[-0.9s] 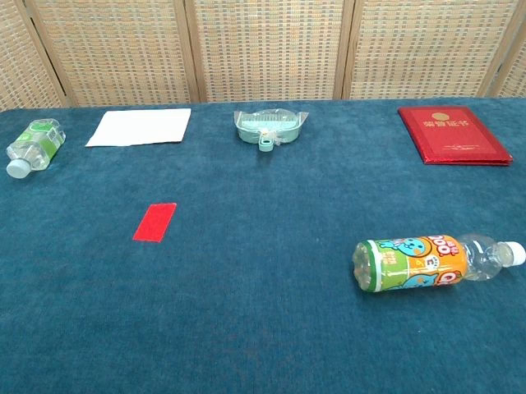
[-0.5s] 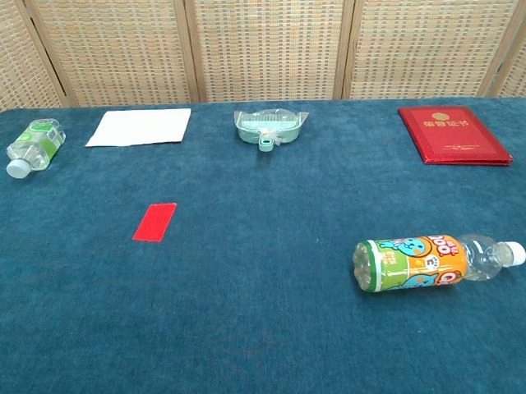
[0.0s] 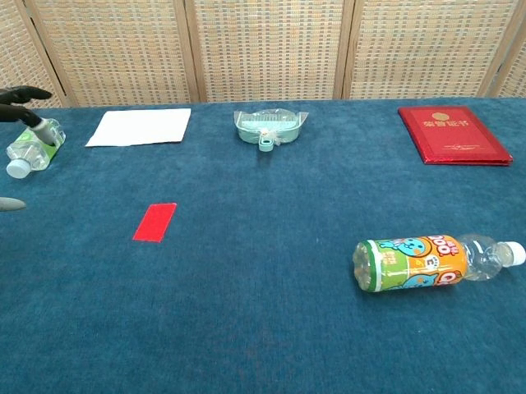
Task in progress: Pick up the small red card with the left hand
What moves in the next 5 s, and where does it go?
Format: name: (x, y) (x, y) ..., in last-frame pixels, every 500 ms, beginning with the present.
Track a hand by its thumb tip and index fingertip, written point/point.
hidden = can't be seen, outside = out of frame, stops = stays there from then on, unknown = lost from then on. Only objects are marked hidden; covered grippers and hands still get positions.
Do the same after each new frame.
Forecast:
left robot hand: (25, 204)/(54, 145) (114, 229)/(131, 190) (138, 233)/(150, 203) (145, 241)/(157, 211) (150, 244)/(161, 214) (152, 220)/(161, 190) (139, 218)/(149, 192) (135, 231)/(147, 206) (137, 239)/(149, 215) (144, 245)/(155, 222) (145, 230)/(152, 221)

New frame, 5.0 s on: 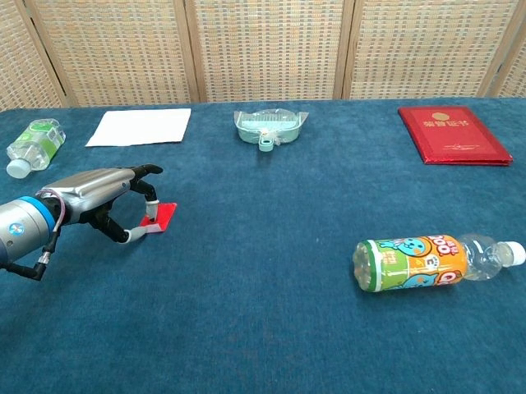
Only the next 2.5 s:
small red card: (157, 218) (157, 219) (157, 218) (166, 171) (183, 157) (201, 187)
left robot hand: (145, 230)/(152, 221) (148, 230)/(150, 225) (150, 226)/(148, 222) (155, 164)/(153, 160) (163, 139)/(160, 134) (171, 165)/(168, 158)

